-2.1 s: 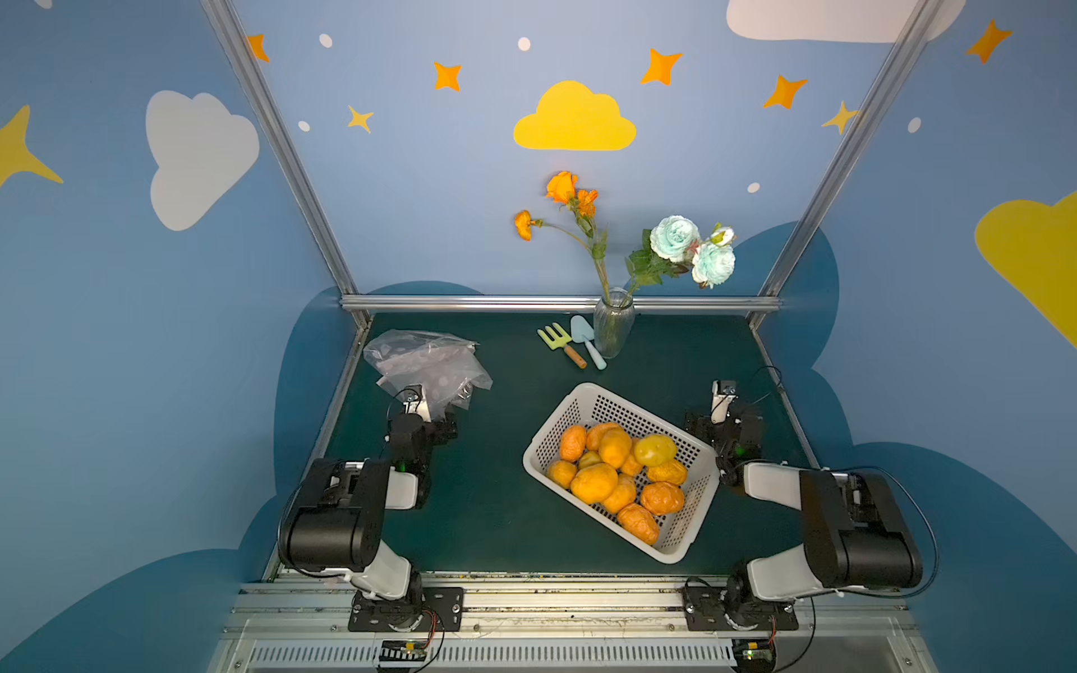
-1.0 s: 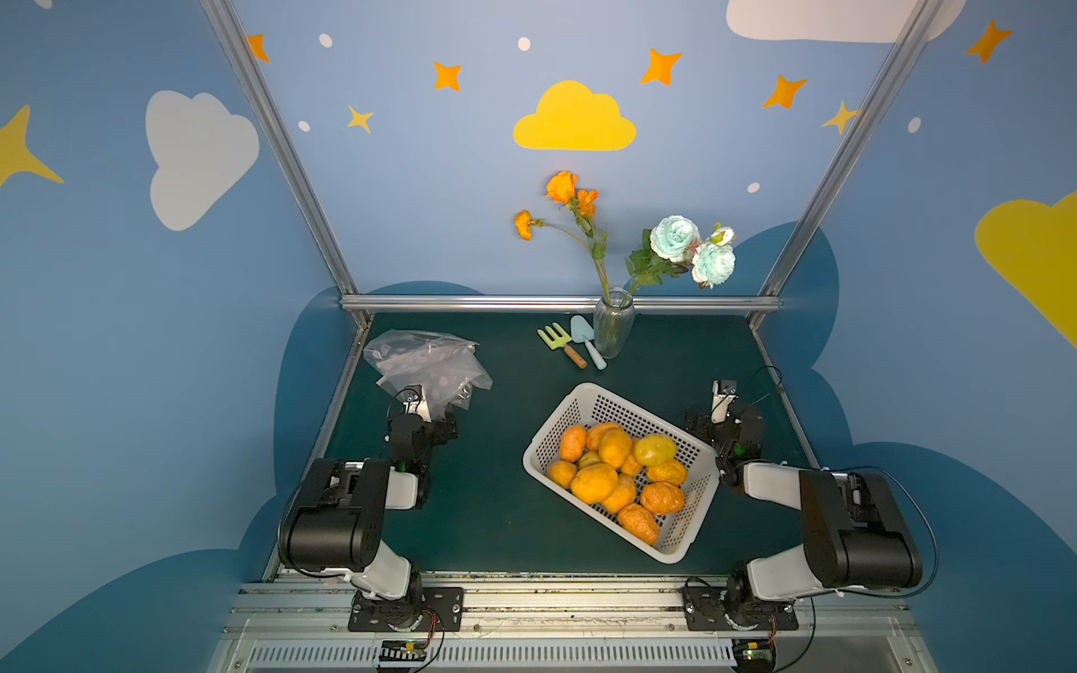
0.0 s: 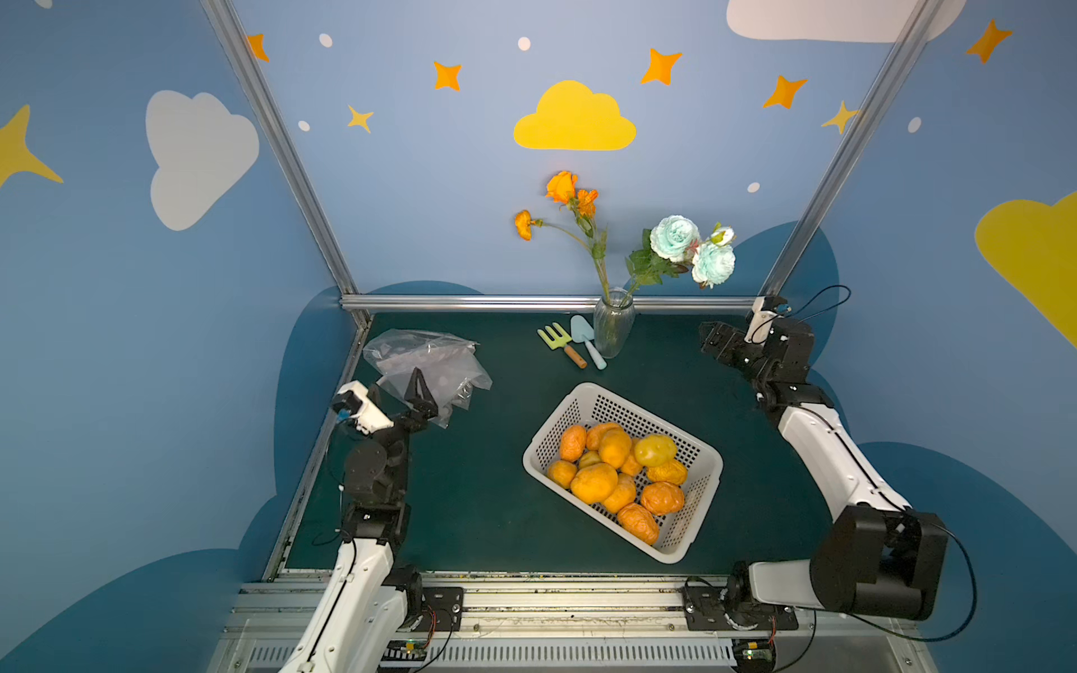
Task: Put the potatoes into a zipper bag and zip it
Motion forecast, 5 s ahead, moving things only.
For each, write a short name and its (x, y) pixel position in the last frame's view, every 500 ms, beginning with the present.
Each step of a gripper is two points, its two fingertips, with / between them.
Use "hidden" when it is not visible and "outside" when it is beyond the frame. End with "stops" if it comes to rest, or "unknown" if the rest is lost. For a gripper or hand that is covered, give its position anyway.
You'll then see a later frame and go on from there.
clear zipper bag: (431, 368) (431, 368) (431, 368) (431, 368) (431, 368) (427, 367) (419, 360) (525, 370) (592, 442) (584, 446) (580, 444)
left gripper: (416, 368)/(433, 404) (401, 352)/(421, 375) (421, 348)/(426, 365) (459, 352)/(452, 378) (480, 379)/(459, 407) (473, 379)/(466, 390) (466, 358)/(463, 367) (531, 372)/(530, 380) (572, 469)/(570, 474) (557, 485)/(555, 490) (553, 485)/(552, 490)
right gripper: (702, 325)/(702, 348) (700, 305)/(707, 328) (676, 299)/(685, 321) (660, 305)/(668, 328) (653, 310)/(663, 331) (651, 308)/(661, 331) (651, 315)/(658, 338) (666, 336)/(672, 362) (660, 380)/(670, 409) (648, 426)/(666, 458) (629, 448)/(646, 471)

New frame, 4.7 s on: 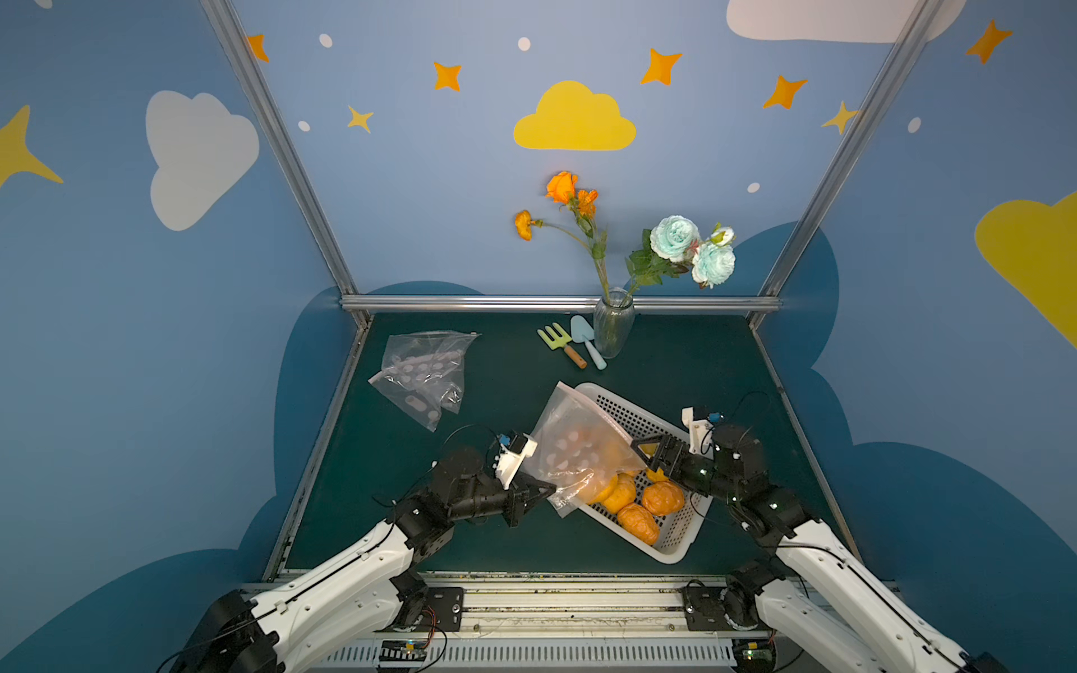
clear zipper bag: (582, 446) (579, 442) (573, 438) (575, 420) (567, 388) (544, 364) (532, 360) (529, 362) (519, 359) (521, 372) (516, 390)
left gripper: (555, 486)/(554, 491) (552, 485)/(550, 490) (552, 483)/(550, 490) (508, 464)/(509, 485) (474, 440)/(481, 470) (499, 382)/(498, 410) (521, 346)/(513, 367) (519, 339)/(513, 354) (513, 339)/(510, 348) (523, 358)/(521, 366) (529, 374)/(527, 383)
right gripper: (633, 442)/(653, 471) (626, 451)/(641, 471) (629, 445)/(634, 454) (633, 424)/(636, 431) (608, 395)/(612, 401) (576, 372)/(579, 380) (563, 369)/(566, 378) (559, 375)/(562, 384) (550, 382)/(561, 406) (543, 369)/(561, 401) (537, 365)/(549, 388)

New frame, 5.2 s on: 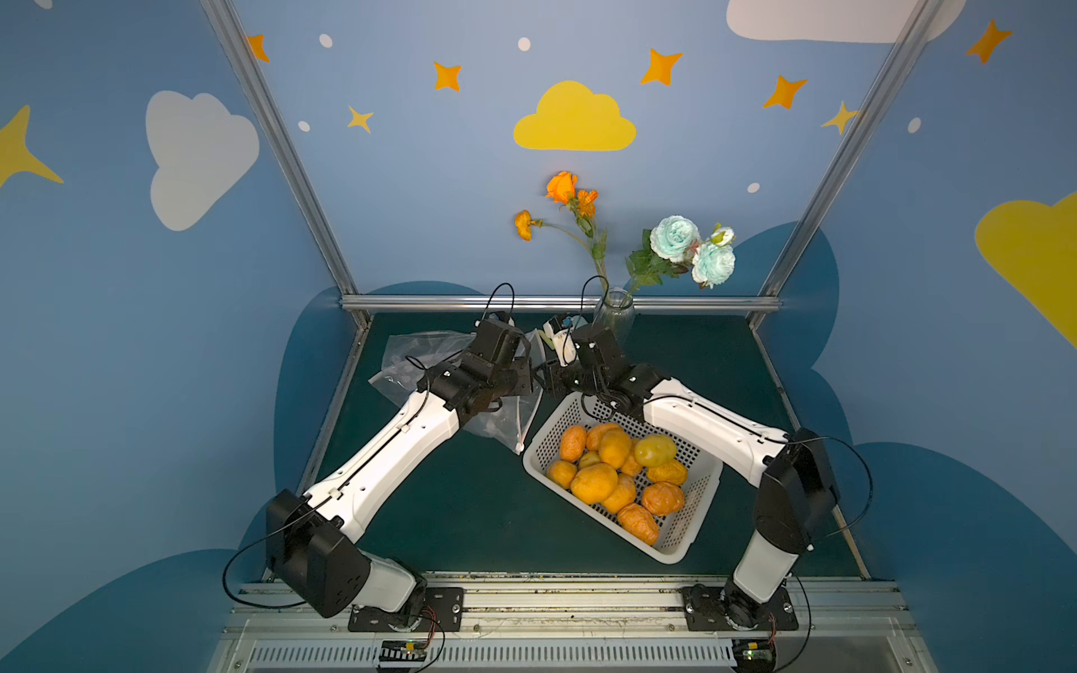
clear zipper bag: (508, 395) (507, 398) (489, 418) (480, 446) (475, 442) (471, 448) stops
left gripper: (527, 377)/(525, 385) (515, 379)/(514, 388) (488, 395)/(486, 403) (478, 429)/(476, 437) (483, 424)/(481, 432) (491, 421)/(490, 429) stops
right gripper: (533, 370)/(542, 387) (537, 375)/(542, 386) (527, 391)/(532, 402) (518, 414)/(523, 424) (513, 411)/(518, 422) (505, 416)/(523, 444) (594, 413)/(600, 446) (649, 425)/(650, 455) (644, 428)/(650, 459) (639, 432)/(650, 463) (633, 439)/(653, 464)

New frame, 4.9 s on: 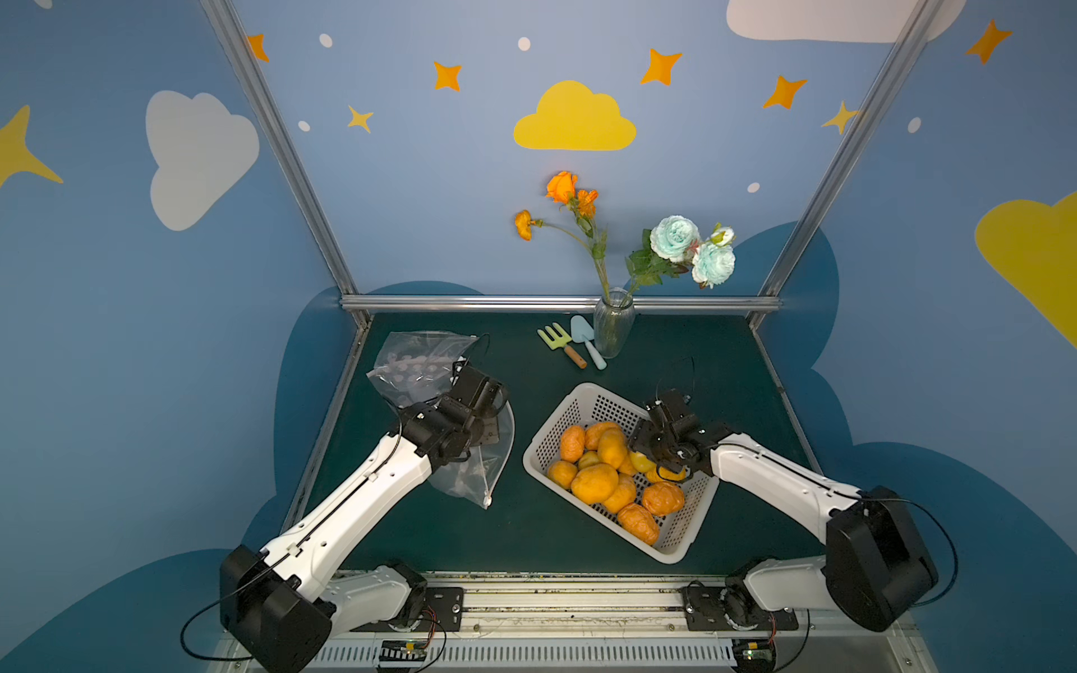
yellow potato: (650, 456) (650, 456) (601, 433) (553, 425) (531, 433) (530, 438) (519, 438) (476, 443) (468, 449) stops
right gripper: (633, 439)/(653, 464) (633, 439)/(653, 464) (583, 426)/(604, 449) (535, 427)/(556, 447) (514, 431)/(533, 449) (512, 432)/(529, 451) (503, 432)/(517, 452) (534, 416)/(544, 442) (597, 423)/(601, 454) (597, 434)/(602, 463) (605, 430)/(610, 459)

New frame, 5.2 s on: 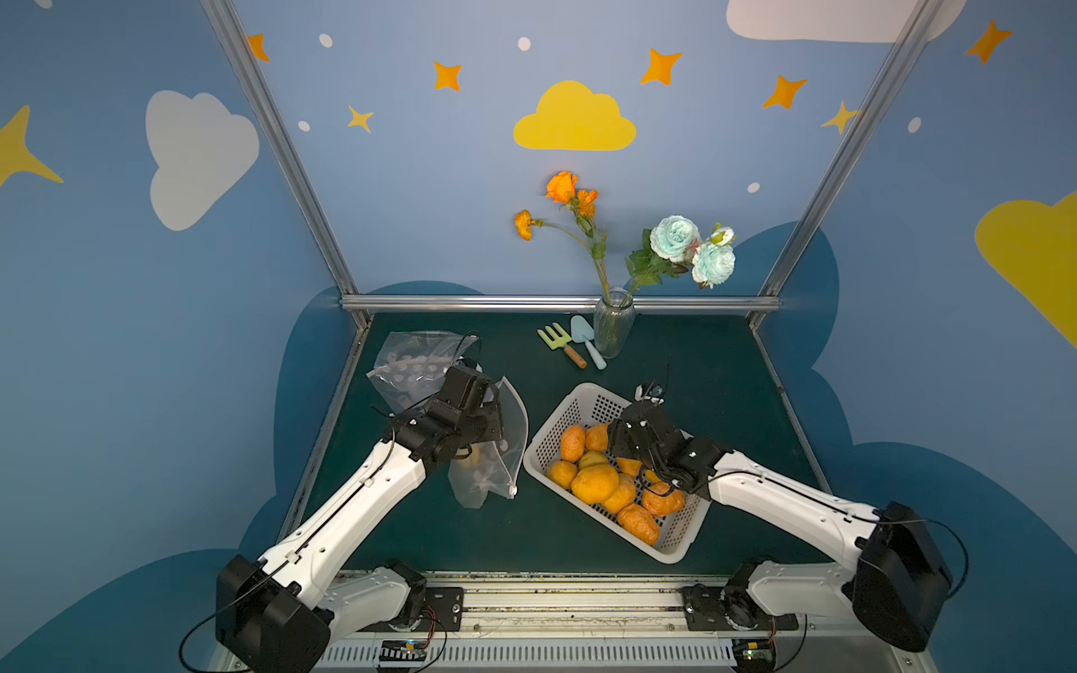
clear zipper bag: (488, 444) (500, 427) (512, 411) (518, 410) stops
yellow potato: (468, 449) (482, 433) (496, 417) (504, 414) (510, 411) stops
orange potato: (623, 442) (606, 405) (589, 368) (562, 370) (537, 380) (520, 419) (506, 433) stops
left gripper: (498, 422)/(496, 431) (509, 403)/(507, 411) (520, 384)/(518, 392) stops
right gripper: (609, 427)/(614, 456) (593, 400)/(603, 424) (577, 374)/(592, 392) (549, 371)/(568, 392) (527, 370)/(549, 394) (532, 379)/(554, 405) (568, 402)/(585, 430) (587, 439)/(604, 466) (581, 475)/(603, 495) (583, 490)/(607, 506) (576, 472)/(599, 491)

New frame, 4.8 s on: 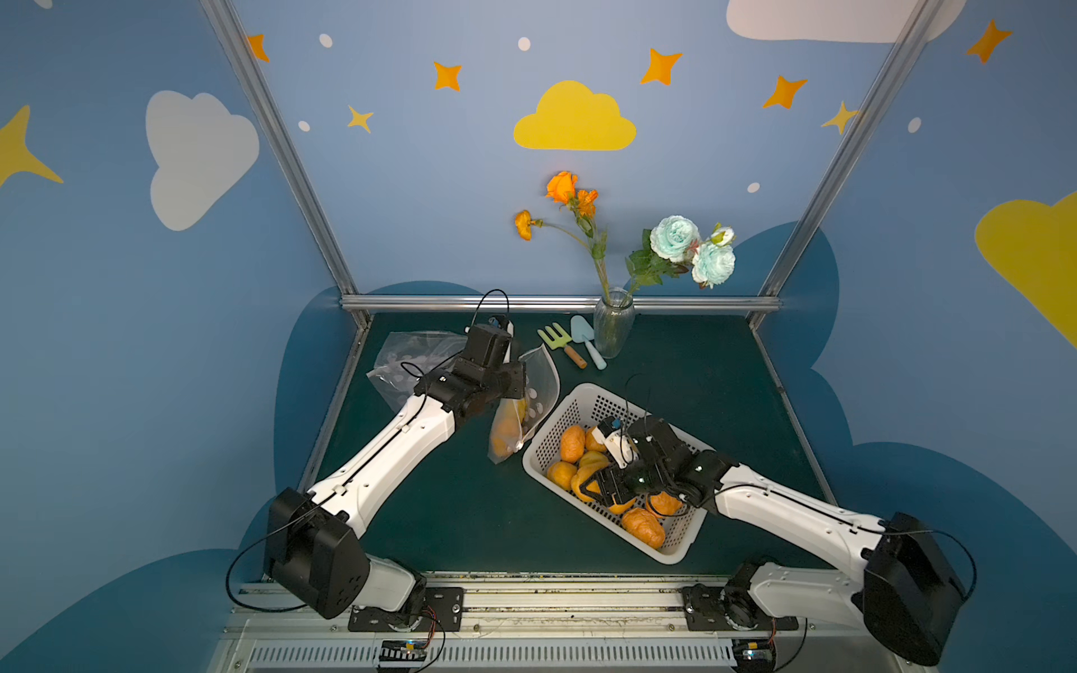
large orange potato: (594, 481) (585, 451) (578, 423) (559, 400) (543, 392) (540, 397) (528, 414) stops
right gripper: (581, 486)/(604, 503) (570, 456)/(594, 478) (563, 431)/(587, 456) (542, 410)/(569, 434) (527, 398)/(552, 419) (533, 393)/(554, 414) (565, 395)/(583, 423) (581, 423)/(591, 448) (582, 429)/(591, 454) (583, 447)/(589, 472) (580, 457)/(592, 481)

